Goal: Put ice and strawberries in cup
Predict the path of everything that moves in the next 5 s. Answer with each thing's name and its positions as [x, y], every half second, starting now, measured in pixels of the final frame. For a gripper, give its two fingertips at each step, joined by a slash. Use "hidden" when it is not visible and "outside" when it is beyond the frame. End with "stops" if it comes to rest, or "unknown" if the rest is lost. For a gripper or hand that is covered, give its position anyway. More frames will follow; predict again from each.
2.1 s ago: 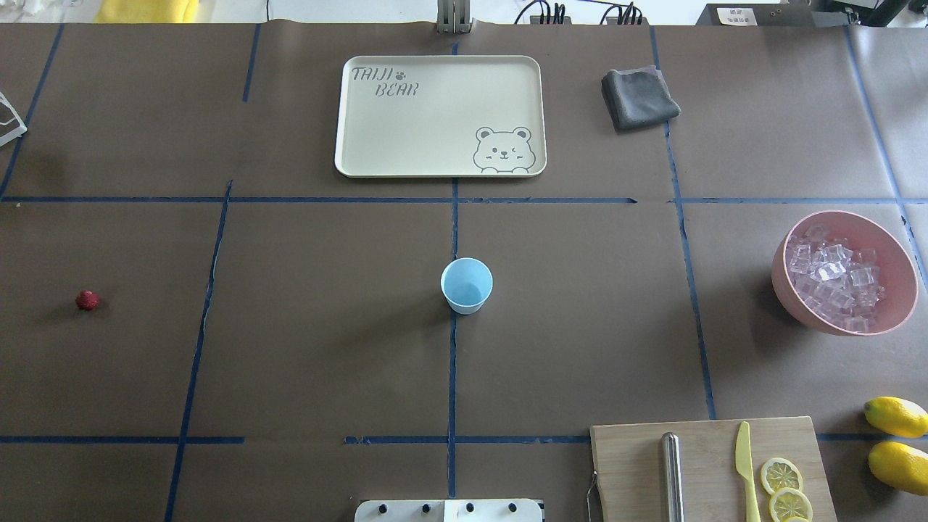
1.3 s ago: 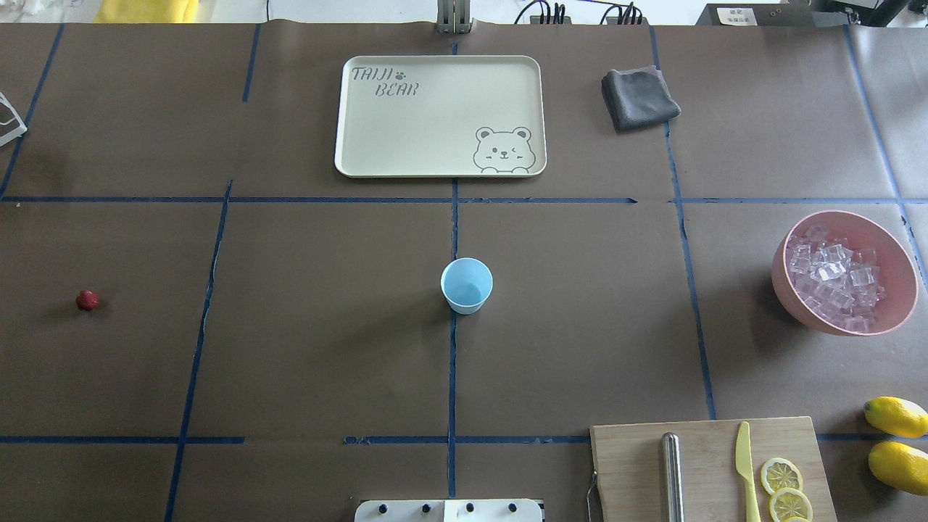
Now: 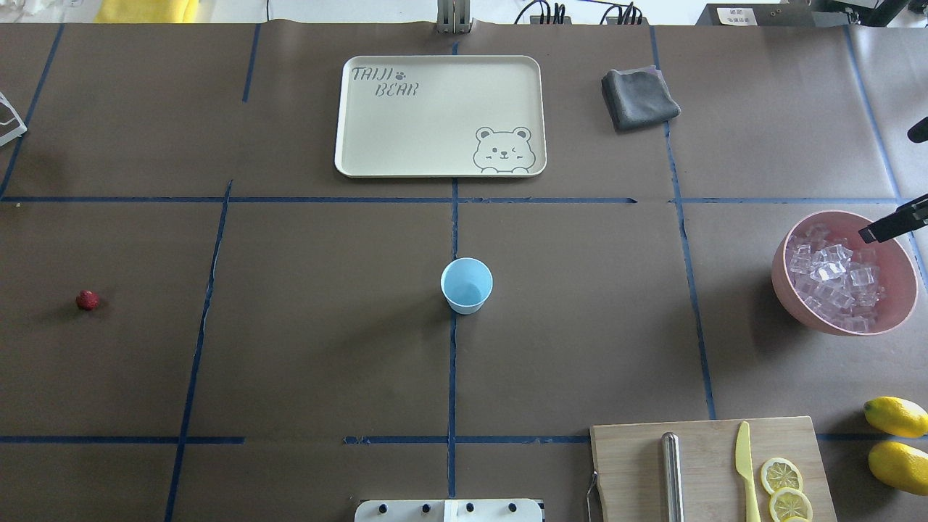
clear ice cube: [841, 297] [841, 297] [841, 297] [841, 297] [841, 297] [841, 297] [845, 294] [850, 289] [855, 285] [801, 265] [741, 244]
robot's right gripper: [865, 236]/[913, 213] [845, 268]/[886, 244] [844, 287]/[884, 262] [851, 296]/[891, 272] [841, 298]/[876, 275] [834, 296]/[868, 274] [841, 294]/[873, 273] [846, 290]/[871, 275] [857, 284]/[867, 277] [871, 266]/[883, 260] [852, 224]/[865, 219]

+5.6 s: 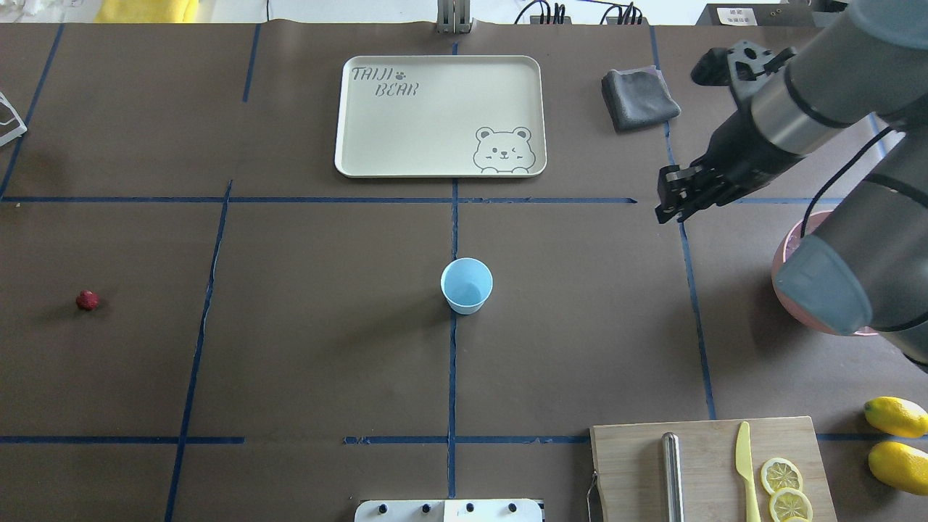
clear ice cube: [671, 219] [560, 246] [507, 259] [470, 273] [465, 295] stops
robot's right gripper: [670, 215]/[683, 214] [549, 246]/[563, 245] [485, 249]/[498, 249] [461, 267]/[474, 266] [452, 272]/[485, 270] [463, 259]/[523, 258] [571, 233]/[633, 224] [690, 219]/[747, 197] [790, 233]/[842, 203] [825, 263]/[875, 234] [820, 274]/[868, 246]

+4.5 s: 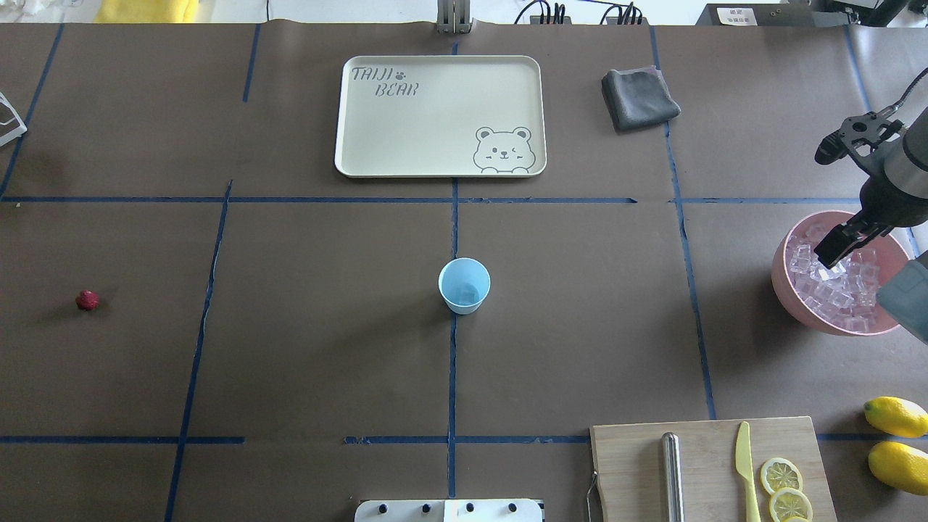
clear ice cube: [822, 289] [822, 289] [822, 289] [822, 289] [822, 289] [823, 287] [825, 284] [829, 281] [835, 276] [841, 267] [823, 247]
robot's right gripper: [824, 262]/[874, 233] [822, 273]/[869, 245] [812, 283]/[858, 256] [812, 290]/[852, 266] [814, 293]/[851, 272] [818, 293]/[850, 275] [819, 283]/[847, 268] [821, 280]/[846, 267] [828, 278]/[842, 270] [839, 269]/[854, 261] [824, 251]/[839, 243]

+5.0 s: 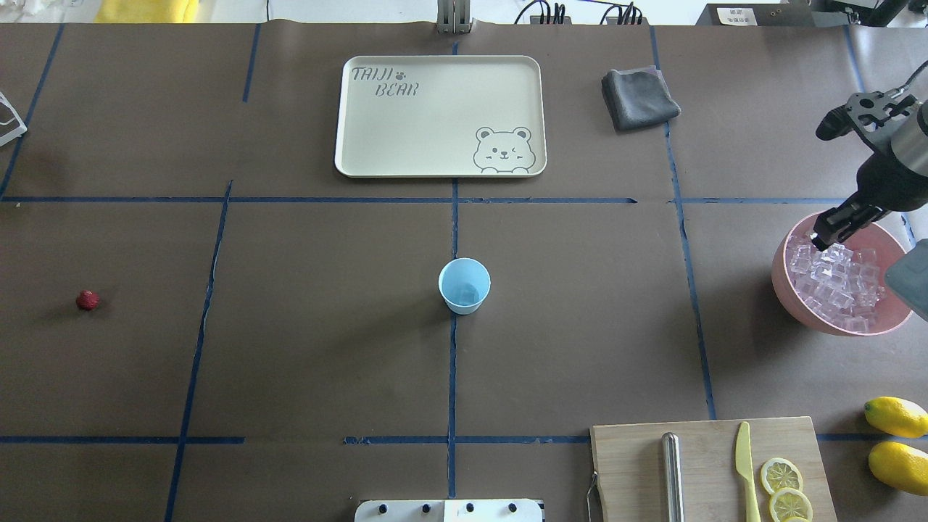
clear ice cube: [822, 246] [696, 204] [557, 230] [484, 266] [469, 287] stops
robot's right gripper: [820, 248]/[836, 241] [691, 196]/[708, 192] [537, 229]/[554, 227] [468, 270]/[486, 268] [460, 282]/[478, 279] [455, 276]/[492, 271] [540, 224]/[602, 222] [700, 204]/[759, 191] [829, 224]/[883, 202] [838, 232]/[888, 209] [822, 246]/[870, 224]

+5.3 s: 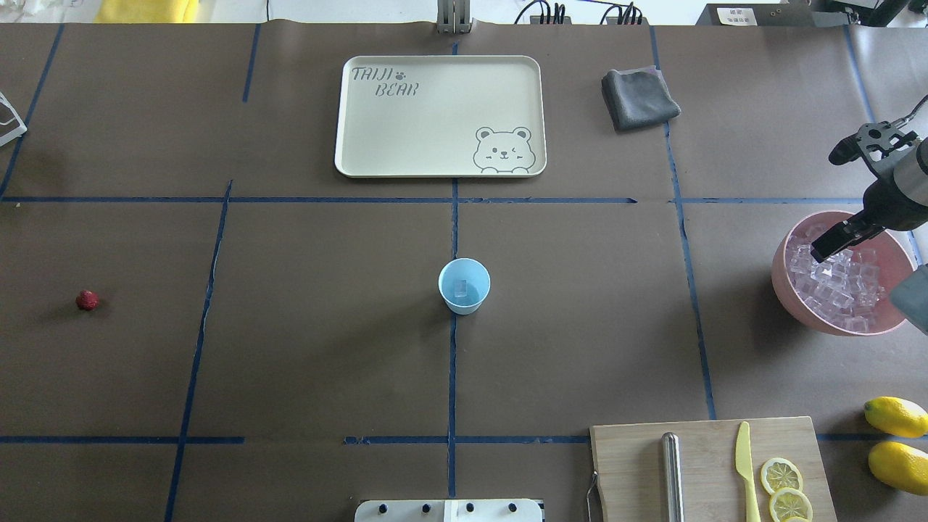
clear ice cube: [822, 261] [822, 261] [822, 261] [822, 261] [824, 262] [826, 262] [827, 260] [788, 235] [698, 222] [586, 241] [473, 260]
robot's right gripper: [816, 257]/[863, 235] [811, 264]/[855, 243] [816, 266]/[850, 250] [814, 260]/[838, 248] [820, 260]/[838, 251] [823, 261]/[839, 252] [823, 259]/[839, 250] [801, 236]/[818, 227] [657, 209]/[677, 203] [510, 248]/[533, 244] [457, 260]/[479, 257]

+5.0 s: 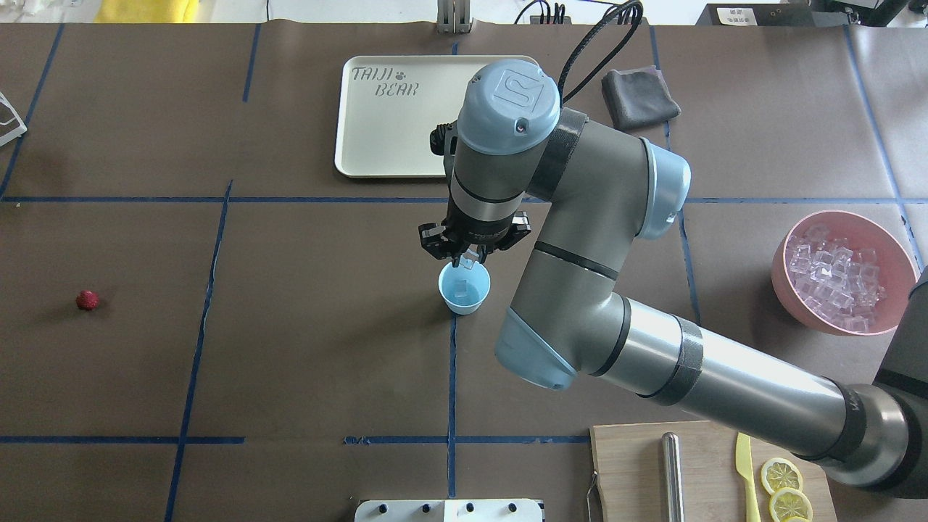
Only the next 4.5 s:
clear ice cube: [468, 261] [468, 271] [468, 281] [468, 289] stops
robot's left gripper: outside outside outside outside/[21, 227] [8, 268]/[76, 271] [43, 285]/[106, 287] [45, 293]/[105, 295] [43, 298]/[101, 297] [46, 298]/[102, 298] [55, 299]/[101, 299]
robot's right gripper: [456, 260]/[478, 257] [451, 261]/[472, 258] [441, 265]/[485, 260] [460, 263]/[522, 257] [549, 228]/[611, 218] [588, 212]/[650, 202] [590, 212]/[651, 201] stops

